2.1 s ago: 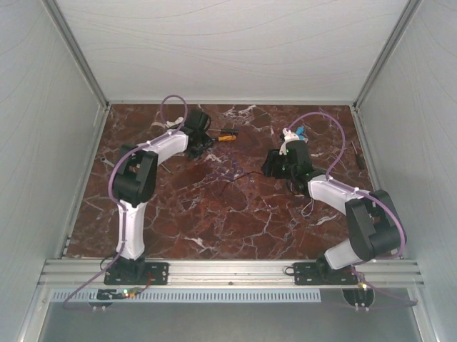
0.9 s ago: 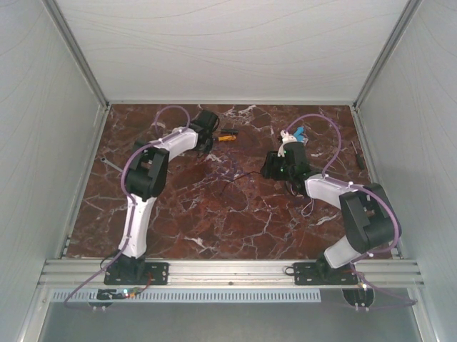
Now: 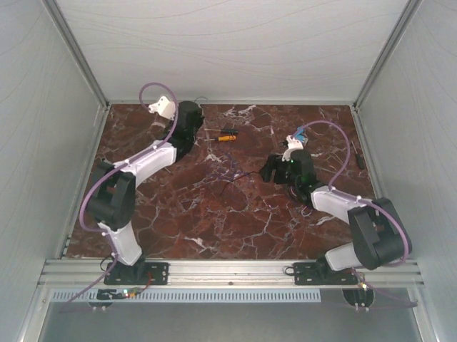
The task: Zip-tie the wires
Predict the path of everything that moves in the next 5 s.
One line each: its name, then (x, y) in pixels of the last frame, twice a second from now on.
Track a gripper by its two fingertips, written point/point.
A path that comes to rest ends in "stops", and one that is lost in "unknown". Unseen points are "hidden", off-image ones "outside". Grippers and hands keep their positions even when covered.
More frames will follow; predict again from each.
blue wire: (203, 125) (215, 100) (226, 81) (233, 84) (244, 95) (245, 96) (250, 91) (267, 119) (279, 155) (286, 178) (290, 186)
left gripper: (201, 118)/(199, 119) (200, 89)/(198, 89) (200, 65)/(198, 65) (206, 64)/(204, 64) (218, 72)/(216, 71) (218, 72)/(216, 71) (212, 72)/(210, 71) (240, 96)/(239, 95) (261, 122)/(260, 123) (275, 144)/(274, 146) (281, 159)/(280, 161)
right gripper: (260, 175)/(271, 156) (254, 171)/(269, 156) (246, 170)/(264, 156) (231, 174)/(248, 155) (220, 156)/(242, 141) (225, 142)/(232, 138) (238, 141)/(240, 140) (268, 177)/(269, 175) (291, 205)/(292, 203) (305, 218)/(306, 216) (307, 226)/(308, 223)

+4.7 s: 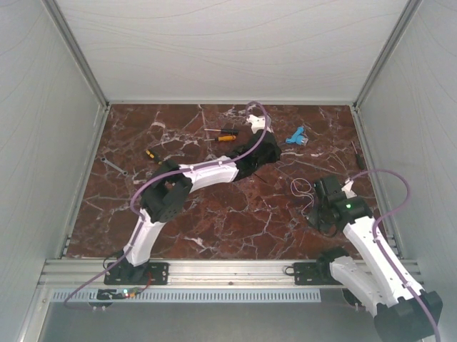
left gripper: (280, 152)/(279, 154) (282, 165)/(281, 167) (282, 169)/(281, 171) (279, 164)/(276, 177) (279, 152)/(280, 173) (250, 146)/(254, 171) (212, 141)/(218, 169) (175, 137)/(182, 167) (177, 143)/(183, 173) stops
right gripper: (309, 222)/(310, 219) (306, 229)/(306, 227) (305, 232)/(304, 229) (316, 238)/(294, 220) (322, 235)/(295, 211) (301, 221)/(283, 196) (272, 204)/(267, 179) (244, 186)/(250, 162) (242, 187)/(246, 165) (243, 187)/(244, 182) (242, 167)/(243, 165)

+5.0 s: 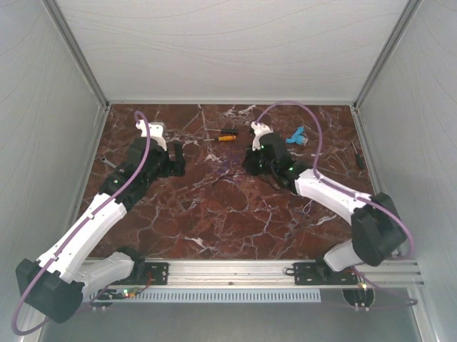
purple wire: (238, 165) (238, 146) (241, 112) (243, 118) (244, 124) (246, 132) (248, 137) (253, 138) (249, 129) (239, 128) (237, 124)
left gripper: (178, 144)/(183, 174) (178, 145)/(183, 175) (178, 145)/(185, 173) (182, 144)/(194, 167) (186, 144)/(203, 160) (199, 122)/(215, 138) (235, 123)/(247, 141) (254, 136)/(255, 138) (247, 106)/(248, 108) (242, 95)/(243, 98) (239, 82)/(240, 84)
right gripper: (242, 166)/(243, 164) (243, 140)/(243, 138) (243, 102)/(244, 100) (248, 108)/(249, 106) (253, 114)/(254, 112) (255, 125)/(257, 123) (259, 130)/(261, 128) (263, 134)/(264, 132) (244, 166)/(262, 150) (234, 168)/(250, 151) (232, 173)/(247, 154)

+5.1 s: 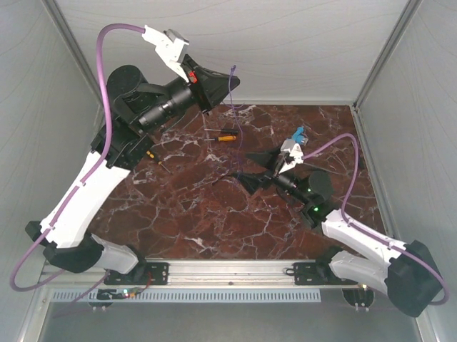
purple wire: (236, 123) (235, 117) (239, 112) (251, 118) (275, 144) (285, 172) (289, 185) (291, 189) stops
left gripper: (239, 78)/(239, 81) (237, 73)/(238, 76) (234, 68)/(235, 71) (241, 77)/(242, 79) (263, 106)/(263, 108) (269, 136)/(268, 138) (275, 155)/(273, 157) (277, 160)/(274, 164) (276, 160)/(271, 169) (284, 142)/(276, 165) (279, 126)/(271, 154)
right gripper: (232, 174)/(246, 155) (236, 168)/(247, 156) (238, 168)/(243, 162) (253, 176)/(254, 173) (289, 196)/(290, 194) (303, 219)/(303, 217) (307, 230)/(305, 227) (312, 235)/(300, 227) (319, 240)/(291, 222) (324, 230)/(293, 209) (309, 202)/(303, 180)

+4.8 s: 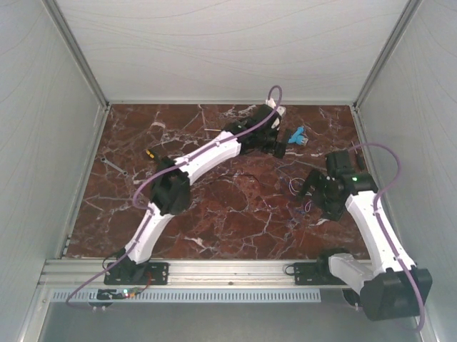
purple wire: (227, 162) (227, 162) (227, 162) (227, 162) (227, 162) (227, 154) (227, 137) (226, 124) (225, 114) (224, 104) (219, 104)
orange-handled screwdriver: hidden hidden hidden hidden (224, 138) (226, 141) (231, 152) (230, 155) (227, 155) (224, 156) (223, 156)
left gripper: (289, 130)/(281, 157) (260, 119)/(254, 148) (246, 123)/(242, 148) (236, 129)/(233, 147) (232, 139)/(231, 146) (232, 132)/(231, 134) (233, 107)/(232, 109) (228, 87)/(228, 89) (223, 69)/(223, 71) (217, 51)/(218, 53) (217, 48)/(218, 51)
right gripper: (325, 219)/(296, 197) (279, 169)/(314, 150) (280, 175)/(311, 154) (280, 178)/(309, 157) (280, 179)/(309, 159) (279, 177)/(310, 158) (276, 167)/(309, 152) (264, 163)/(294, 147) (249, 160)/(276, 143) (235, 158)/(257, 139) (225, 150)/(249, 136)

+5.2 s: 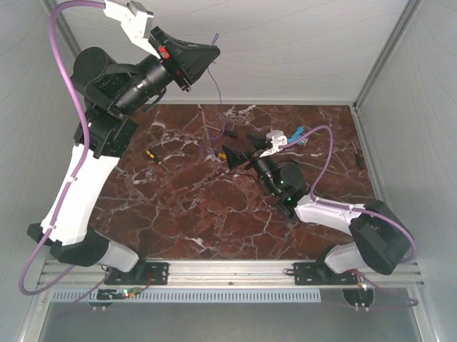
purple wire: (216, 106) (214, 108) (214, 108) (214, 109) (214, 109) (214, 110) (214, 111) (218, 114) (238, 124) (274, 145) (282, 172)
left gripper: (218, 48)/(219, 51) (216, 48)/(217, 51) (217, 50)/(217, 52) (217, 51)/(218, 53) (218, 51)/(218, 54) (219, 52)/(219, 55) (220, 52)/(220, 56) (222, 54)/(223, 58) (236, 63)/(237, 66) (262, 91)/(262, 93) (271, 131)/(271, 133)
right gripper: (222, 146)/(246, 135) (213, 148)/(233, 133) (214, 149)/(231, 137) (216, 150)/(230, 141) (214, 151)/(227, 143) (211, 159)/(222, 147) (207, 166)/(217, 149) (207, 164)/(214, 151) (236, 170)/(238, 168) (282, 196)/(282, 194) (297, 218)/(297, 215)

